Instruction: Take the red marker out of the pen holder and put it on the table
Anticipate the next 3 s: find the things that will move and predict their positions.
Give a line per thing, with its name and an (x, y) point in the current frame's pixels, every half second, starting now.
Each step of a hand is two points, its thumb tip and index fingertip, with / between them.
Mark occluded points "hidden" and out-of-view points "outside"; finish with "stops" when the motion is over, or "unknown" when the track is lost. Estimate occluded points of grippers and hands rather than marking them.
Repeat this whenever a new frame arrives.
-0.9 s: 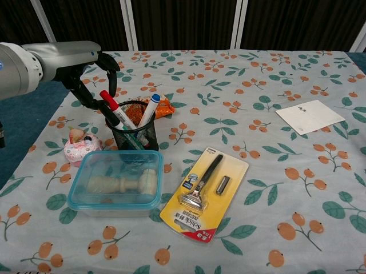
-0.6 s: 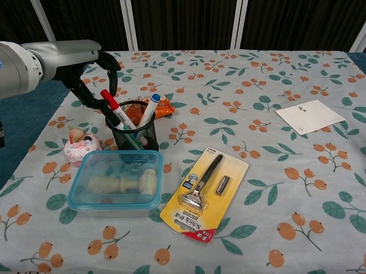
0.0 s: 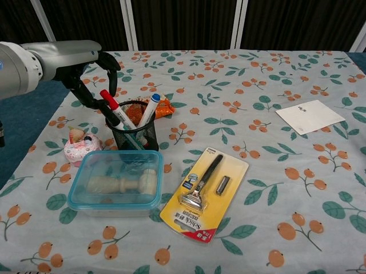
red-capped marker: (125, 118) (124, 117) (121, 99) (77, 34) (67, 77) (70, 135) (73, 141)
five-fingered robot hand: (107, 103)/(112, 95) (106, 103)/(112, 94) (105, 85)/(110, 77) (55, 11)/(58, 1) (47, 58)/(53, 51) (58, 84)/(71, 56) (17, 90)/(38, 49)

